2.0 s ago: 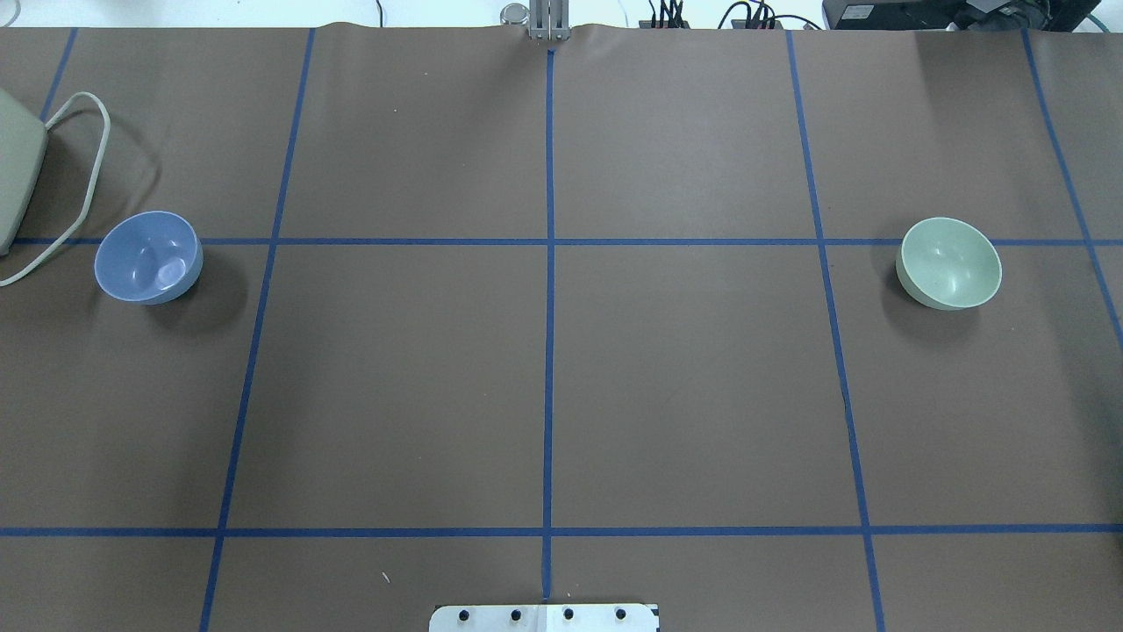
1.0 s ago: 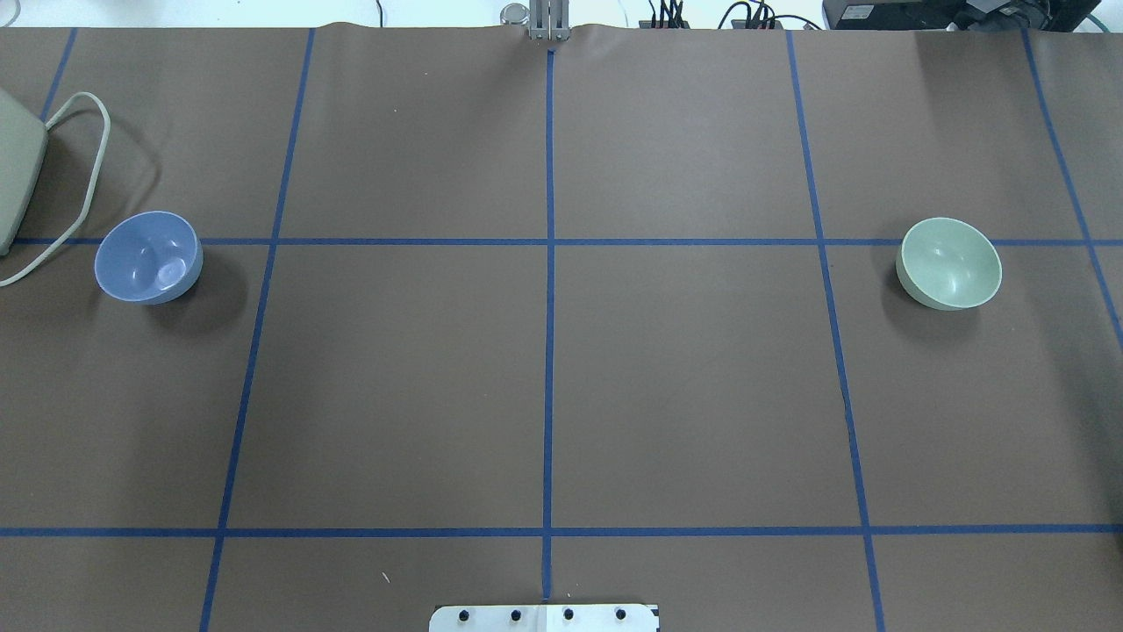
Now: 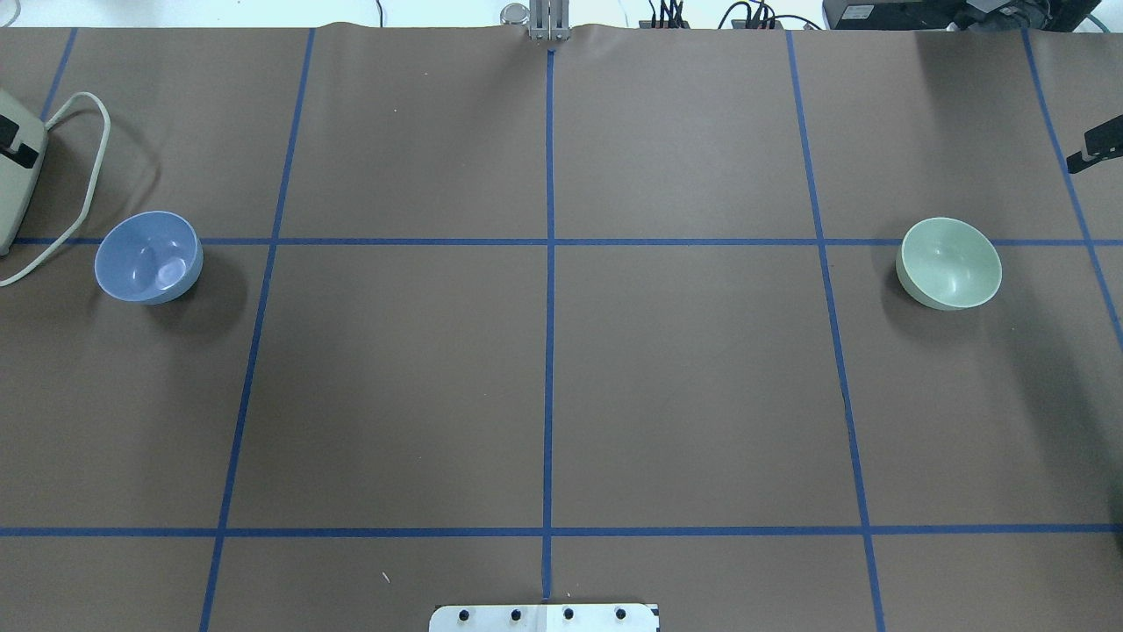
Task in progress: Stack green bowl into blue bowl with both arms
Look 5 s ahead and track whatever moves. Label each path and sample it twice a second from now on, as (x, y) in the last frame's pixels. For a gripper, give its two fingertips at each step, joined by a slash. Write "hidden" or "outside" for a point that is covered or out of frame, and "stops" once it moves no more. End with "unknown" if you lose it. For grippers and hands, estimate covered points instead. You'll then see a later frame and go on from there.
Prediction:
blue bowl: (149, 258) (149, 258) (149, 258) (149, 258) (149, 258) (148, 256) (159, 251) (189, 232) (278, 193) (385, 215) (440, 247)
robot's left gripper: outside/(30, 160) (48, 177)/(107, 189) (77, 200)/(133, 215) (80, 216)/(132, 232) (92, 227)/(136, 241) (109, 237)/(126, 242) (121, 240)/(124, 241) (144, 228)/(147, 229) (226, 183)/(230, 183) (341, 215)/(345, 215) (393, 257)/(397, 256)
robot's right gripper: (1072, 168)/outside (1011, 180)/(1072, 189) (1007, 197)/(1067, 206) (1019, 214)/(1080, 222) (1028, 223)/(1090, 232) (1035, 232)/(1097, 241) (1038, 236)/(1101, 244) (1044, 241)/(1108, 248) (1038, 258)/(1102, 262) (992, 261)/(1054, 263) (971, 255)/(1031, 256)

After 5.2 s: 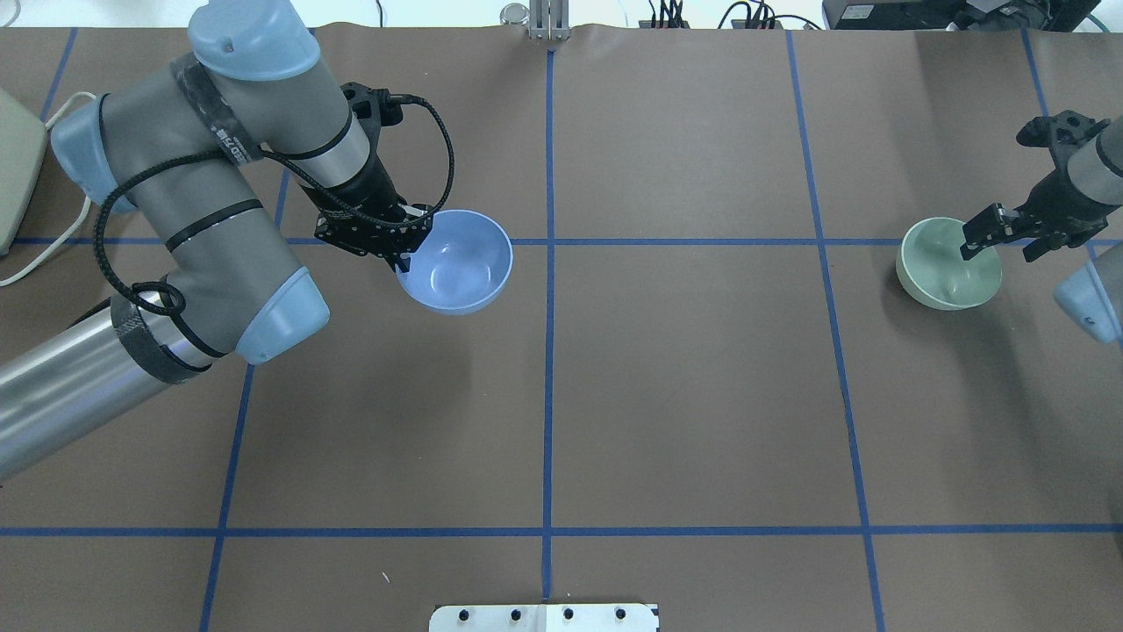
blue bowl: (454, 262) (463, 269) (473, 285) (503, 294) (533, 302) (551, 309) stops
green bowl: (949, 265) (948, 264) (940, 256) (897, 221) (854, 185) (828, 165) (809, 165) (733, 190) (631, 232) (561, 261) (546, 287)
robot's left gripper: (402, 266)/(405, 266) (410, 272)/(413, 272) (421, 289)/(425, 289) (459, 306)/(463, 305) (487, 308)/(490, 308) (503, 316)/(507, 316) (498, 314)/(519, 312) (412, 246)/(471, 240) (235, 172)/(298, 171) (62, 144)/(123, 157) (6, 133)/(68, 149)
robot's right gripper: (966, 256)/(1026, 257) (973, 263)/(1002, 263) (978, 261)/(981, 261) (939, 224)/(943, 225) (896, 192)/(900, 192) (872, 181)/(876, 182) (861, 183)/(864, 184) (784, 208)/(787, 210) (668, 259)/(671, 261) (606, 287)/(609, 289) (591, 313)/(594, 314)

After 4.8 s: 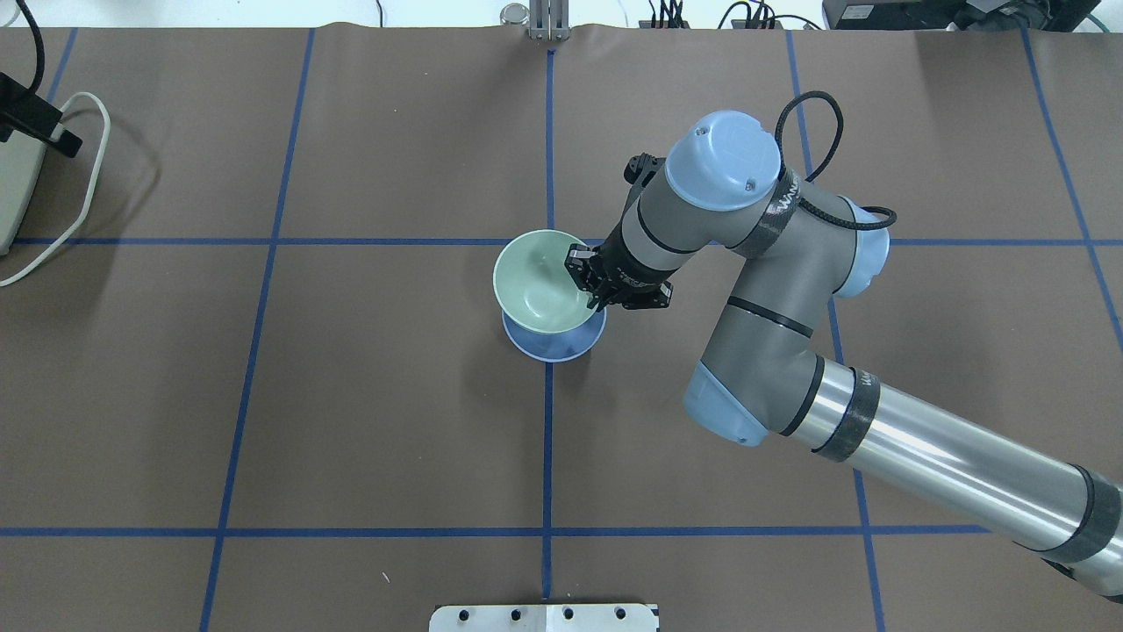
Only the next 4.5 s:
green bowl: (546, 281) (546, 298) (549, 304) stops
robot's left gripper: (13, 134)/(75, 149) (3, 134)/(66, 149) (2, 135)/(65, 150) (2, 135)/(65, 150) (2, 136)/(66, 151) outside/(41, 144) outside outside outside outside
robot's right gripper: (593, 305)/(596, 306) (591, 322)/(594, 323) (594, 326)/(597, 327) (597, 327)/(602, 328) (576, 311)/(630, 327) (623, 229)/(687, 255) (766, 151)/(830, 170) (936, 118)/(1003, 122) (1051, 129)/(1121, 125) (1107, 149)/outside

